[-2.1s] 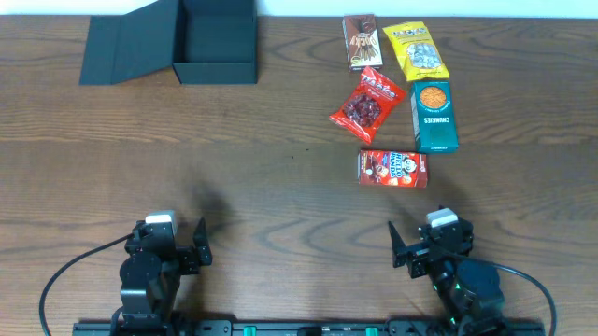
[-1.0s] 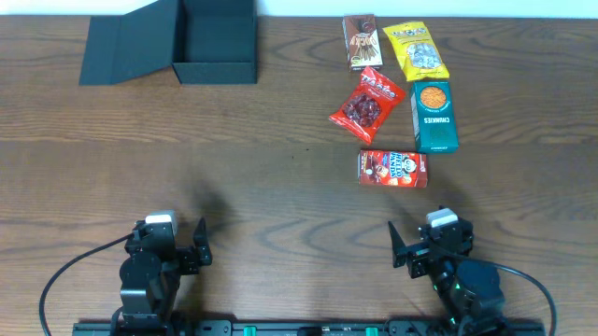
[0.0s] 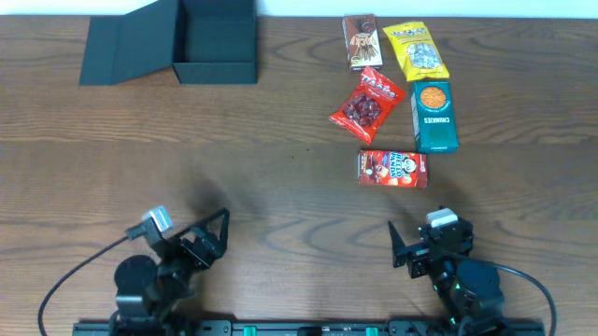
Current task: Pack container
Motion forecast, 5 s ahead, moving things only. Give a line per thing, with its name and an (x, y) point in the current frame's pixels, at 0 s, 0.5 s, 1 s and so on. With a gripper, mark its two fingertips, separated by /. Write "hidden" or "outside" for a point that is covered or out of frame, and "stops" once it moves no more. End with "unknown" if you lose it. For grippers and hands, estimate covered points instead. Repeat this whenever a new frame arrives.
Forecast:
dark box with hinged lid: (174, 43) (174, 43) (174, 43) (174, 43) (175, 46) (193, 52) (236, 84) (250, 105) (268, 98) (283, 101) (287, 104)
robot's left gripper: (203, 222)/(226, 211) (200, 185)/(219, 167) (201, 112)/(219, 75) (212, 84)/(223, 45) (219, 81)/(221, 68) (223, 106)/(223, 105) (249, 143)/(250, 143) (219, 152)/(220, 152) (232, 136)/(233, 136) (226, 143)/(247, 146) (224, 141)/(246, 145)

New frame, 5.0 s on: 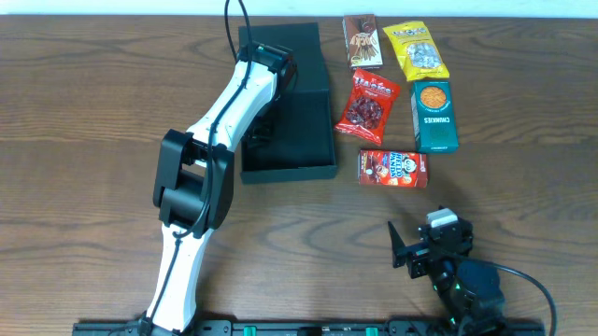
teal Chunkies cookie box: (435, 117) (435, 117) (435, 117) (435, 117) (435, 117) (435, 117) (435, 117) (435, 117) (435, 113) (436, 82) (364, 104)
robot's left gripper: (224, 142)/(246, 146) (233, 111)/(259, 113) (208, 82)/(259, 79) (203, 84)/(257, 77) (205, 82)/(259, 77) (205, 81)/(259, 76) (200, 80)/(253, 74) (184, 76)/(237, 66) (179, 75)/(232, 65) (163, 74)/(217, 64) (73, 104)/(126, 80)
robot's right gripper: (390, 224)/(437, 208) (390, 224)/(437, 208) (371, 224)/(413, 199) (356, 249)/(375, 219) (378, 200)/(405, 180) (400, 122)/(447, 120) (420, 115)/(464, 113) (414, 121)/(455, 116) (415, 121)/(447, 119) (414, 85)/(444, 82) (318, 100)/(348, 93)

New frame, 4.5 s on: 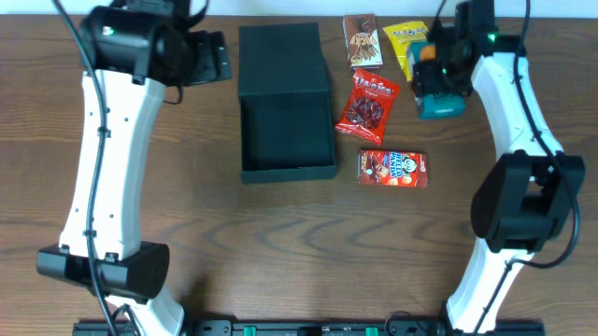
teal Chunkies cookie box: (436, 80) (359, 105) (299, 127) (306, 137) stops
red Hacks candy bag: (368, 106) (368, 106) (368, 106) (368, 106) (368, 106) (368, 106) (367, 106) (366, 103) (329, 110) (283, 119) (275, 140)
robot's left gripper: (157, 75)/(211, 64) (71, 105)/(123, 81) (68, 107)/(120, 82) (71, 107)/(122, 81) (71, 104)/(122, 78) (88, 108)/(136, 83) (114, 124)/(158, 100) (125, 117)/(169, 96) stops
robot's right gripper: (410, 83)/(440, 79) (312, 103)/(341, 95) (281, 135)/(312, 132) (289, 142)/(328, 139) (286, 125)/(331, 120) (352, 70)/(399, 73) (349, 99)/(387, 111) (360, 107)/(370, 111) (361, 86)/(371, 88) (275, 124)/(286, 123) (266, 140)/(284, 138)

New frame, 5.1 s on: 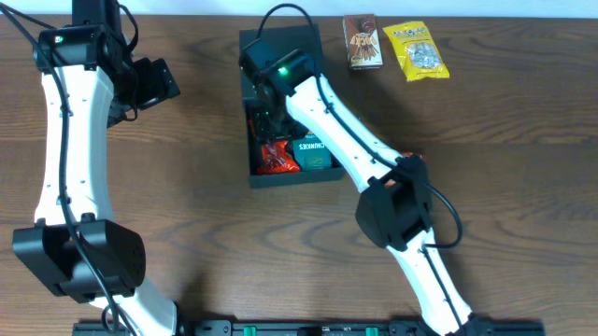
robot's right gripper: (260, 144)/(286, 140) (285, 134)/(289, 134) (286, 146)/(289, 145) (290, 140)/(290, 140) (277, 140)/(277, 140) (285, 165)/(285, 165) (299, 77)/(307, 74) (399, 28)/(440, 26) (397, 55)/(436, 56) (406, 59)/(434, 61) (419, 59)/(422, 59)

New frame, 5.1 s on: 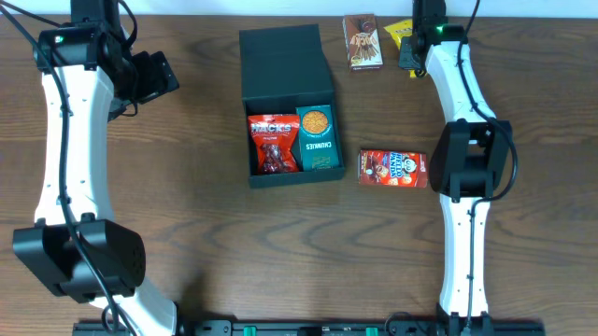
yellow Hacks candy bag: (414, 48) (402, 37) (349, 49) (283, 119) (278, 137) stops
robot's left gripper: (126, 106)/(170, 85) (126, 106)/(170, 85) (126, 107)/(170, 86) (105, 118)/(148, 93) (97, 119)/(141, 95) stops
robot's right gripper: (419, 59)/(422, 59) (408, 41)/(409, 41) (348, 67)/(349, 67) (281, 127)/(282, 127) (278, 149)/(279, 149) (261, 152)/(284, 151) (277, 103)/(279, 102) (277, 145)/(277, 145) (272, 146)/(272, 146) (259, 125)/(259, 125) (261, 127)/(261, 127)

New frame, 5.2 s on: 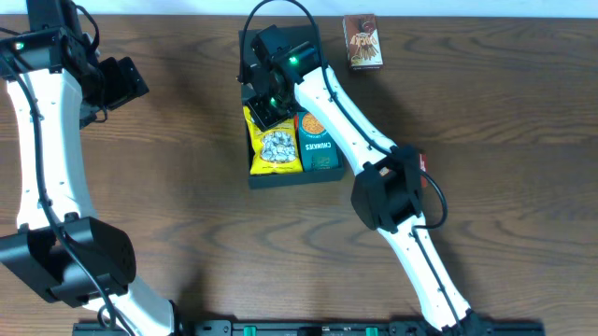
robot's right gripper: (259, 125)/(259, 125) (256, 130)/(256, 130) (254, 117)/(254, 117) (339, 93)/(339, 93) (343, 152)/(343, 152) (338, 154)/(338, 154) (346, 70)/(386, 72) (346, 44)/(386, 44) (350, 32)/(390, 33) (348, 44)/(386, 45) (347, 56)/(385, 56)

